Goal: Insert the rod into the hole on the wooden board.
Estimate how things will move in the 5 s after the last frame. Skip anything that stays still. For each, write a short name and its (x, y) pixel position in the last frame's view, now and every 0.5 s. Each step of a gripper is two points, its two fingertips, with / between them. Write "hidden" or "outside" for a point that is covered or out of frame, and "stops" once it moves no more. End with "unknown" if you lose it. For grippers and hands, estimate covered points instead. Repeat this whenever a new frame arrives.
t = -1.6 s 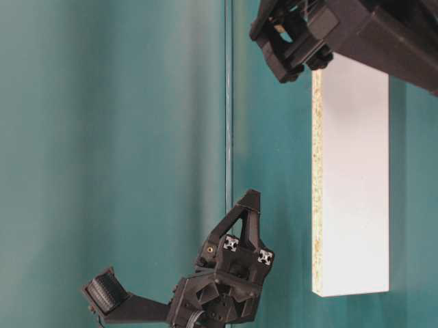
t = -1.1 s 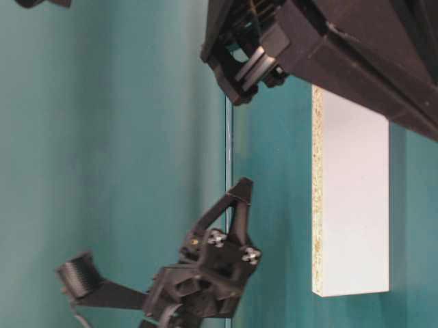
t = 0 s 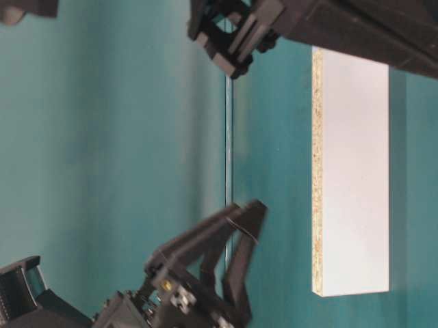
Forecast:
left gripper: (261, 203)/(235, 206) (315, 198)/(283, 198) (368, 193)/(330, 191) (374, 192)/(334, 191) (374, 192)/(334, 191) (374, 192)/(334, 191) (374, 192)/(334, 191) (374, 192)/(334, 191) (376, 193)/(336, 191) stops

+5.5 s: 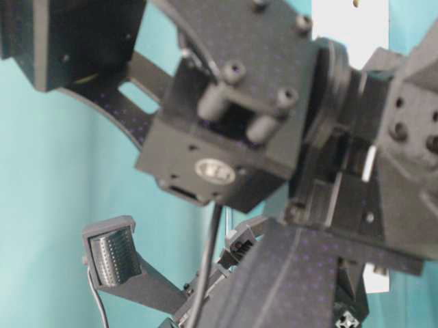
wooden dowel rod: hidden hidden hidden hidden hidden (268, 75) (223, 54) (216, 49) (216, 47) (222, 39) (225, 34)
left gripper: (377, 193)/(337, 191) (378, 194)/(337, 192) (379, 194)/(338, 192) (380, 195)/(338, 193) (387, 197)/(343, 195) (391, 192)/(346, 191) (381, 183)/(339, 184) (378, 182)/(342, 183) (377, 188)/(355, 187) (374, 187)/(359, 188) (374, 189)/(360, 189)
right gripper: outside outside outside outside (333, 173)/(318, 186) (265, 96)/(250, 110) (215, 72)/(204, 81) (207, 65)/(196, 72) (208, 63)/(197, 71) (214, 53)/(203, 61) (217, 45)/(206, 53)

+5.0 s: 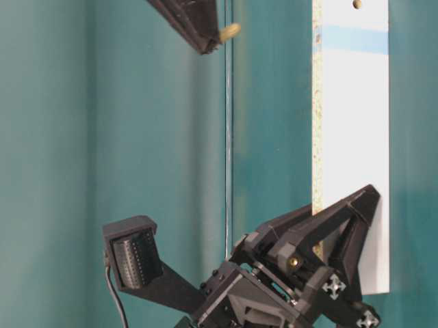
wooden dowel rod: (224, 34) (284, 51) (298, 52) (305, 50) (304, 47) (304, 43) (307, 36) (316, 39) (315, 36) stops
right gripper: (216, 45)/(205, 53) (277, 59)/(266, 66) (290, 60)/(278, 68) (298, 59)/(286, 66) (296, 53)/(283, 60) (296, 44)/(283, 52) (303, 34)/(290, 42) (315, 39)/(301, 48) (314, 35)/(300, 43) (288, 32)/(271, 45) (242, 30)/(223, 51)

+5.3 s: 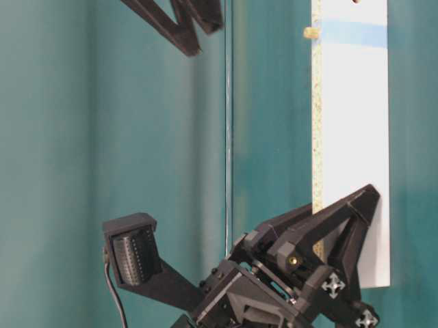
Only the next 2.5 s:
left gripper: (374, 189)/(360, 189) (382, 198)/(343, 197) (291, 225)/(262, 217) outside outside outside
right gripper: (215, 29)/(194, 54) (195, 4)/(173, 13) outside outside outside outside

